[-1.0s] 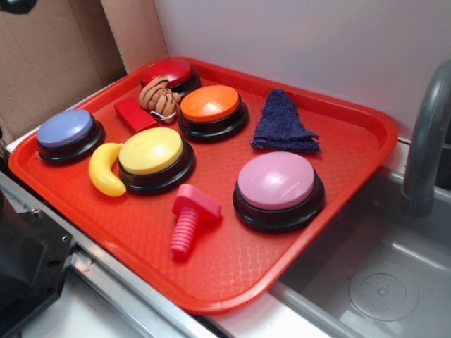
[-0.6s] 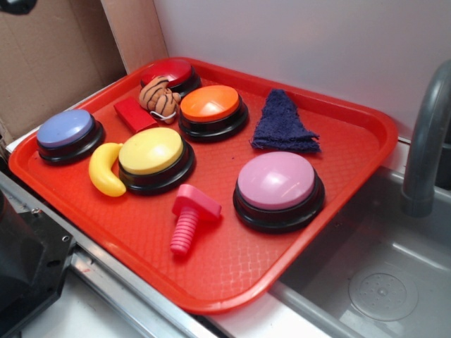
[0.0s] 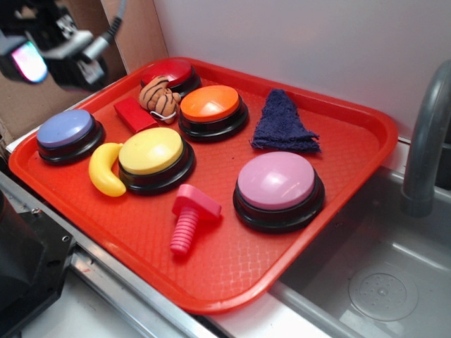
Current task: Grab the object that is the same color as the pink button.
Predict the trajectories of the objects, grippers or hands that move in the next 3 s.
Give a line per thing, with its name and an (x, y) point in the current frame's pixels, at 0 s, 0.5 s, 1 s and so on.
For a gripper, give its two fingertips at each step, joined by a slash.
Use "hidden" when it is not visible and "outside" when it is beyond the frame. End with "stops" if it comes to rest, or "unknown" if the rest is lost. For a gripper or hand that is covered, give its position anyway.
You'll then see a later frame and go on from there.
pink toy bolt: (192, 215) (192, 215) (192, 215) (192, 215) (192, 215) (176, 192) (143, 123)
robot's right gripper: (47, 85)/(93, 88) (114, 158)/(166, 159) (147, 208)/(202, 213) (162, 234)/(218, 238) (175, 239)/(213, 242) (162, 218)/(189, 222) (129, 139)/(150, 145)

